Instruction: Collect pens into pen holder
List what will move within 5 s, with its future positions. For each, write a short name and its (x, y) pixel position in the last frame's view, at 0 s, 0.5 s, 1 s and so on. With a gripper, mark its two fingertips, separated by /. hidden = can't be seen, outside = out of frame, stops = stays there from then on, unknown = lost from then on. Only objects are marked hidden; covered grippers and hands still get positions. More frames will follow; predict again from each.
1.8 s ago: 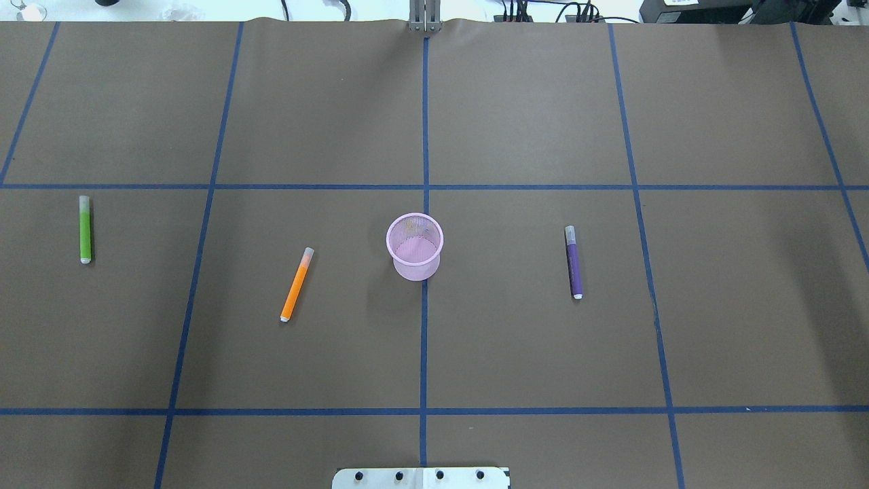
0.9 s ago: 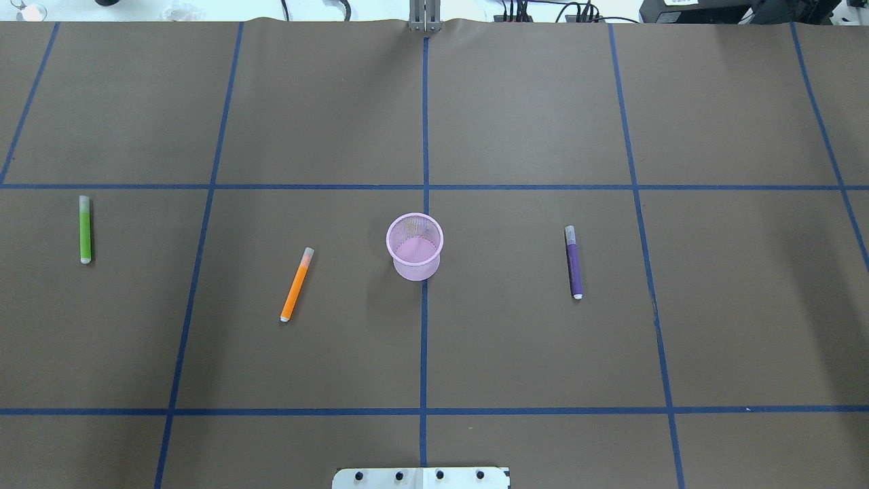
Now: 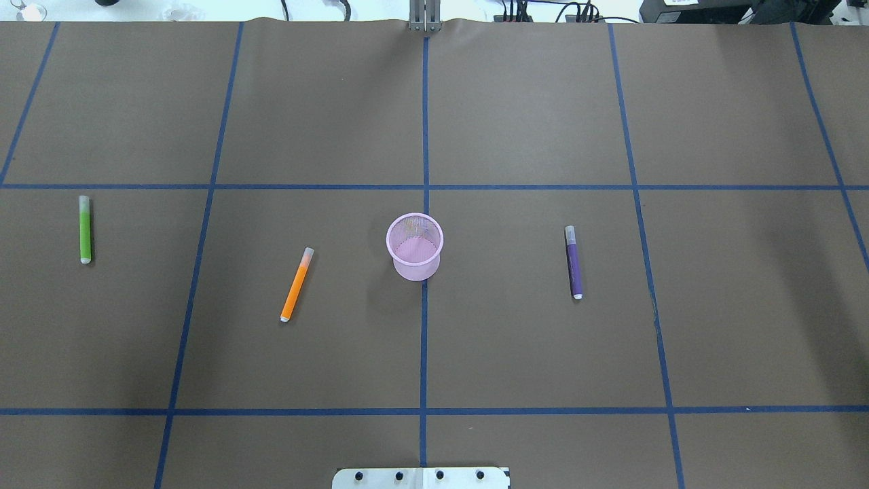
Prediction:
yellow pen: hidden hidden hidden hidden hidden hidden hidden hidden (866, 217) (764, 171) (627, 165)
robot's right gripper: outside outside outside outside outside outside outside outside outside (759, 147)/(766, 146) (608, 121)/(616, 120)

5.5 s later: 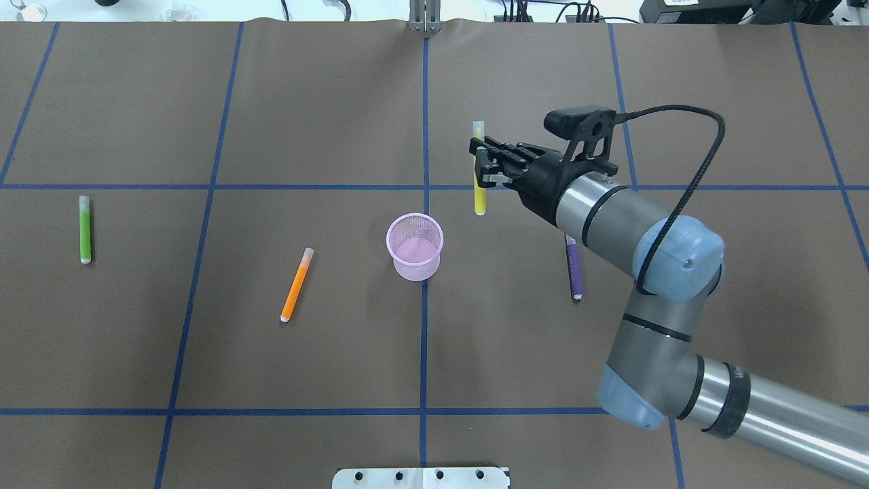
yellow pen: (479, 168) (440, 189) (423, 218) (422, 234) (421, 242) stops
robot's right gripper: (470, 144)/(479, 142) (434, 168)/(445, 167) (410, 199)/(420, 197) (387, 201)/(418, 195) (389, 170)/(445, 163) (456, 129)/(508, 127) (509, 164)/(561, 165) (541, 218)/(593, 211) (544, 241)/(593, 233) (552, 244)/(587, 240) (555, 246)/(584, 244)

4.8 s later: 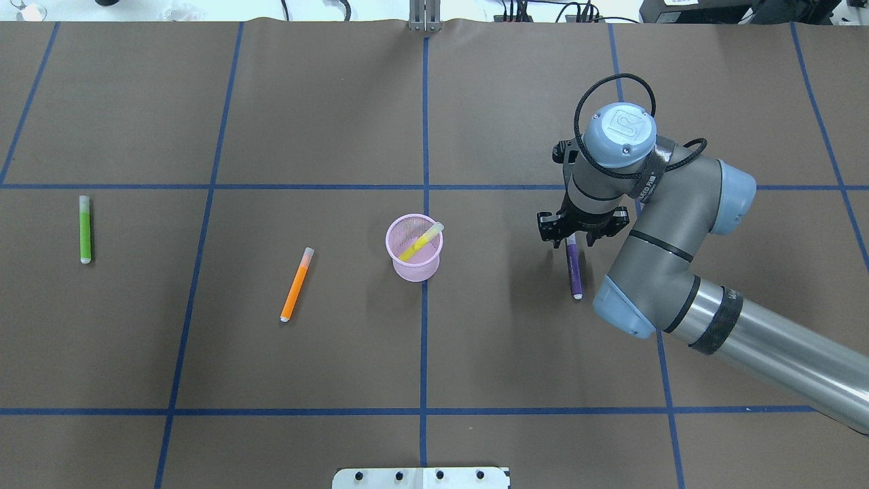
purple pen: (573, 262) (573, 262) (571, 261) (559, 246) (523, 199) (475, 173) hidden hidden hidden (411, 239) (411, 239)
robot's left gripper: outside outside outside outside outside outside outside outside outside (1, 146)/(42, 166) (111, 163)/(155, 177)
robot's right gripper: (554, 245)/(585, 243) (557, 250)/(582, 249) (564, 252)/(575, 251) (557, 242)/(566, 241) (528, 183)/(538, 184) (463, 152)/(472, 157) (426, 173)/(435, 178) (414, 191)/(440, 201) (411, 164)/(465, 185) (492, 107)/(548, 124) (633, 70)/(690, 75)

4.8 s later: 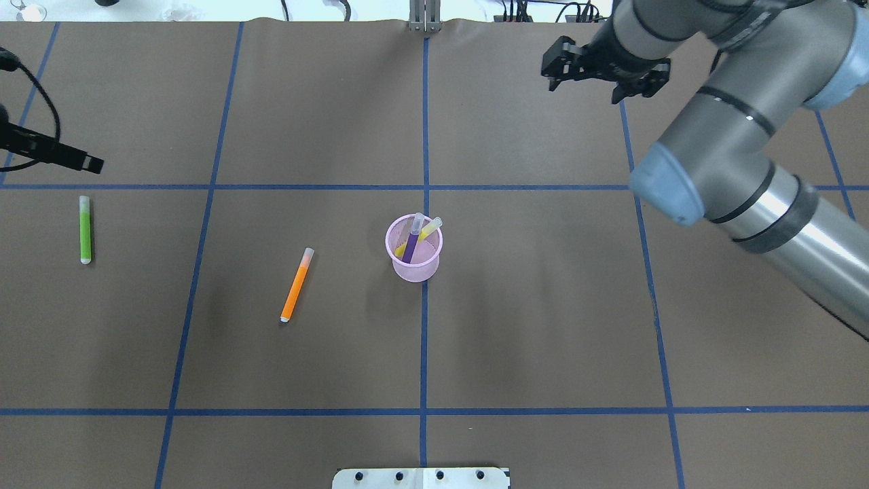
orange pen: (296, 284) (296, 284) (296, 284) (296, 284) (303, 273) (313, 259) (346, 243) (395, 226) (412, 218) (414, 216) (418, 236)
robot's left gripper: (82, 156)/(124, 171) (185, 200)/(231, 215) (254, 252)/(299, 267) (286, 259)/(323, 270) (302, 265)/(310, 267) (311, 249)/(320, 252) (349, 206)/(358, 209) (404, 194)/(413, 200) (422, 189)/(430, 196) (425, 187)/(433, 193) (417, 183)/(438, 199)
robot's right gripper: (588, 78)/(645, 86) (731, 72)/(786, 69) (837, 88)/outside (865, 97)/outside stops

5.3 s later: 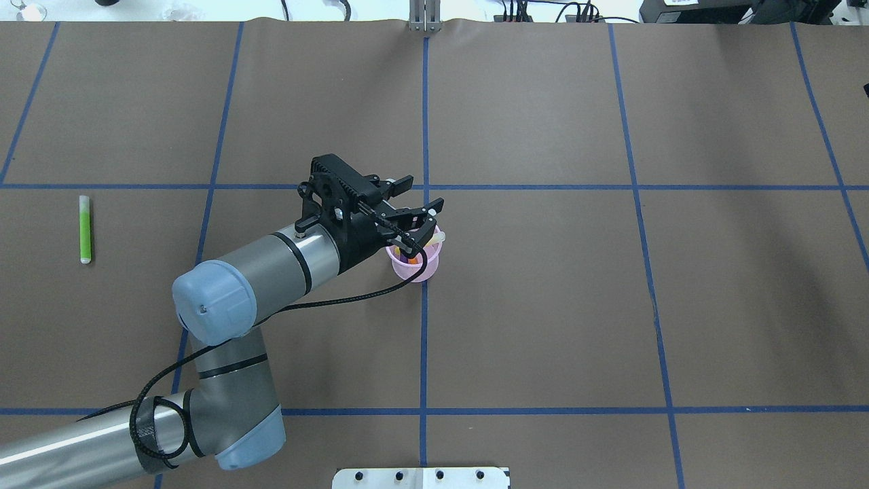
robot's left gripper: (416, 181)/(441, 200) (381, 181)/(425, 207) (300, 183)/(349, 203) (155, 183)/(209, 197) (49, 212)/(110, 216) (36, 227)/(90, 222) (57, 213)/(99, 208) (59, 211)/(96, 210) (66, 216)/(97, 215) (74, 215)/(99, 213) (78, 214)/(98, 213)
robot's right gripper: (865, 93)/outside (866, 94)/outside outside outside outside outside stops

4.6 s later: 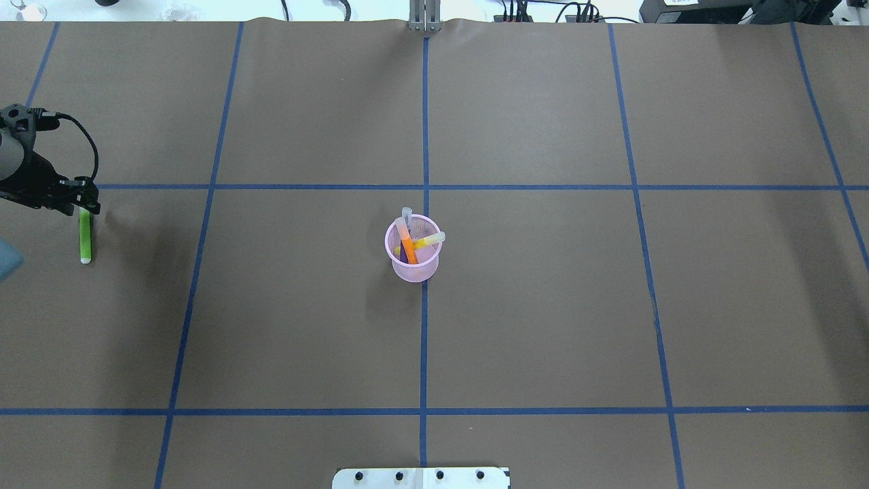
green pen: (84, 230) (84, 230) (84, 230) (84, 230) (84, 230) (88, 221) (97, 210) (185, 165) (269, 135) (333, 164) (398, 193)
robot's left gripper: (75, 214)/(100, 213) (79, 214)/(97, 213) (80, 214)/(94, 214) (80, 216)/(94, 215) (81, 215)/(95, 214) (86, 213)/(96, 212) (96, 194)/(104, 194) (167, 123)/(174, 124) (279, 104)/(286, 107) (399, 127)/(406, 131) (433, 163)/(440, 169)

